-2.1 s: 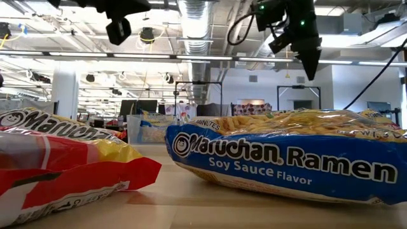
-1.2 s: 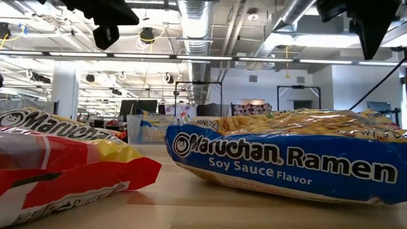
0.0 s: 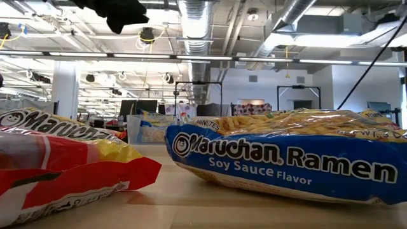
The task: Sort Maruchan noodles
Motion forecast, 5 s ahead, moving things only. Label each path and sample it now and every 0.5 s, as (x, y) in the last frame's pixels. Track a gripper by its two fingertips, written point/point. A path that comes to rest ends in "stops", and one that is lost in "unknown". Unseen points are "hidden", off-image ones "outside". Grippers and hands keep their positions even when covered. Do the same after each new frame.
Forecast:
blue Maruchan ramen packet: hidden hidden hidden hidden (406, 129) (404, 124) (401, 119) (399, 113) (398, 113) (396, 113) (381, 87)
robot's left gripper: (148, 19)/(146, 12) (152, 11)/(151, 1) (151, 14)/(149, 2) (150, 16)/(149, 5) (150, 16)/(149, 5) (150, 16)/(149, 5) (150, 16)/(149, 5) (154, 11)/outside (174, 2)/outside (184, 12)/(188, 0) (176, 33)/(180, 21)

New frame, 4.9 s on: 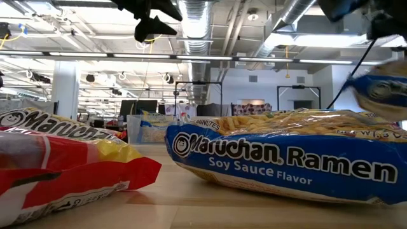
blue Maruchan ramen packet: (389, 91) (350, 71) (291, 59) (272, 57) (264, 59) (257, 61) (247, 58) (241, 56) (238, 56) stops
robot's left gripper: (176, 32)/(181, 20) (176, 32)/(180, 18) (177, 40)/(181, 26) (193, 58)/(198, 43) (208, 63)/(212, 46) (218, 57)/(221, 38) (219, 60)/(223, 40) (220, 58)/(223, 38) (220, 56)/(222, 40) (221, 51)/(223, 43) (222, 48)/(223, 42)
robot's right gripper: outside (352, 64)/(352, 64) (293, 54)/(293, 54) (277, 53)/(277, 53) (268, 57)/(268, 57) (263, 57)/(263, 57) (252, 55)/(252, 55) (244, 52)/(244, 52) stops

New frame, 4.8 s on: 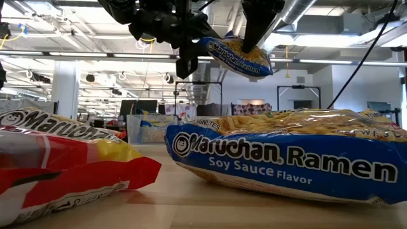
blue Maruchan ramen packet: (237, 57) (235, 58) (232, 60) (222, 60) (196, 52) (179, 45) (173, 50) (171, 60) (168, 69) (162, 86) (167, 106)
robot's left gripper: (222, 50)/(223, 44) (223, 44)/(223, 44) (222, 45)/(222, 44) (211, 45)/(211, 45) (183, 38)/(183, 38) (168, 28)/(168, 28) (162, 36)/(162, 36) (160, 42)/(160, 42) (161, 58)/(161, 58) (155, 77)/(155, 77) (159, 100)/(159, 100)
robot's right gripper: (244, 53)/(244, 53) (244, 53)/(244, 53) (247, 47)/(248, 48) (252, 32)/(252, 35) (240, 42)/(238, 45) (215, 36)/(212, 39) (212, 37)/(209, 39) (206, 34)/(204, 35) stops

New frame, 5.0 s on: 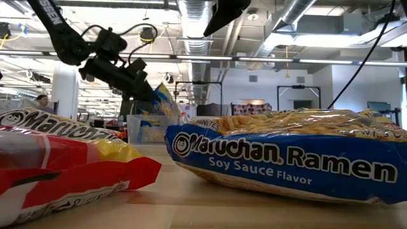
blue Maruchan ramen packet: (167, 106) (170, 112) (168, 114) (164, 116) (160, 117) (157, 118) (155, 119) (153, 120) stops
robot's left gripper: (159, 100)/(159, 100) (156, 110)/(156, 110) (151, 117)/(154, 117) (145, 116)/(150, 115) (139, 114)/(144, 113) (139, 106)/(144, 104) (138, 87)/(144, 85) (139, 64)/(142, 57) (139, 45)/(138, 33) (137, 52)/(138, 39) (138, 47)/(139, 34)
robot's right gripper: (207, 33)/(205, 35) (208, 34)/(206, 37) (208, 34)/(207, 37) (210, 35)/(208, 38) (212, 37)/(211, 40) (212, 37)/(211, 40) (212, 35)/(211, 39) (247, 43)/(244, 49) (288, 64)/(283, 69) (328, 85)/(320, 87) (336, 69)/(332, 75)

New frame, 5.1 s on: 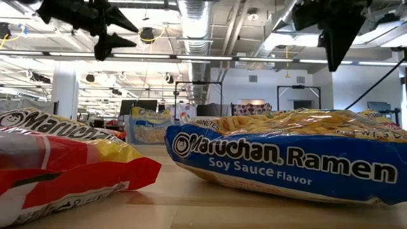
red Maruchan ramen packet: (97, 135) (97, 135) (97, 135) (97, 135) (97, 135) (97, 135) (97, 135) (99, 136) (108, 135) (113, 131) (115, 122)
robot's left gripper: (136, 43)/(137, 30) (107, 47)/(109, 39) (85, 60)/(85, 50) (82, 92)/(81, 83) (93, 92)/(94, 86) (93, 97)/(93, 90) (89, 117)/(89, 112) (87, 139)/(86, 138) (92, 141)/(92, 141) (101, 137)/(101, 137) (114, 117)/(114, 117)
robot's right gripper: (335, 65)/(332, 71) (336, 64)/(333, 71) (337, 67)/(333, 73) (337, 67)/(333, 73) (335, 67)/(332, 73) (332, 66)/(329, 72) (332, 66)/(329, 73) (332, 66)/(329, 72) (326, 65)/(325, 72) (308, 60)/(311, 69) (277, 43)/(281, 56)

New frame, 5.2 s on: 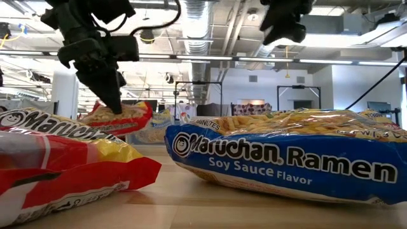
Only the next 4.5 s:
red Maruchan ramen packet: (116, 119) (136, 99) (157, 71) (161, 67) (159, 69) (158, 71) (160, 70) (163, 66) (166, 62) (166, 63)
robot's left gripper: (121, 112)/(121, 112) (144, 90)/(144, 90) (163, 61)/(163, 61) (164, 60)/(164, 60) (158, 67)/(158, 67) (157, 68)/(157, 68) (157, 68)/(157, 68) (164, 63)/(164, 63) (168, 57)/(168, 57) (170, 55)/(170, 56)
robot's right gripper: (259, 29)/(262, 44) (239, 21)/(244, 36) (227, 20)/(234, 35) (207, 1)/(212, 17) (189, 34)/(197, 46) (175, 36)/(183, 50) (175, 35)/(183, 50) (176, 36)/(184, 51) (179, 43)/(188, 56) (183, 48)/(186, 53)

